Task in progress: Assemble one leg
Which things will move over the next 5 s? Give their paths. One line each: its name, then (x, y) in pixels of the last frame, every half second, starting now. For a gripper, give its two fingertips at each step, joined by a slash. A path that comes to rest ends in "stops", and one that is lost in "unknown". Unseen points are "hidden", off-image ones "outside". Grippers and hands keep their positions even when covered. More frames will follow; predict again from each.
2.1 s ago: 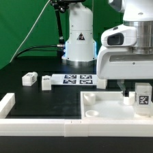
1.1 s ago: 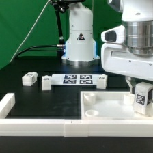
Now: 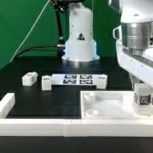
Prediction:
gripper: (139, 92)/(152, 102) (133, 94)/outside (130, 97)/outside (131, 99)/outside (136, 97)/(149, 97) (137, 97)/(149, 99) (141, 96)/(148, 101) (140, 94)/(152, 103) (132, 96)/outside (130, 99)/outside (135, 99)/outside

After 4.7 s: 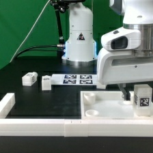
gripper: (129, 100)/outside (137, 99)/(150, 98) (136, 98)/(150, 99) (138, 97)/(149, 101) (141, 97)/(147, 102) (135, 95)/outside (130, 98)/outside (128, 100)/outside (136, 100)/(149, 99) (136, 99)/(149, 100) (138, 98)/(148, 102)

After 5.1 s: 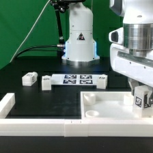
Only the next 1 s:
gripper: (139, 97)/(148, 102) (142, 97)/(144, 102) (144, 95)/(145, 106)

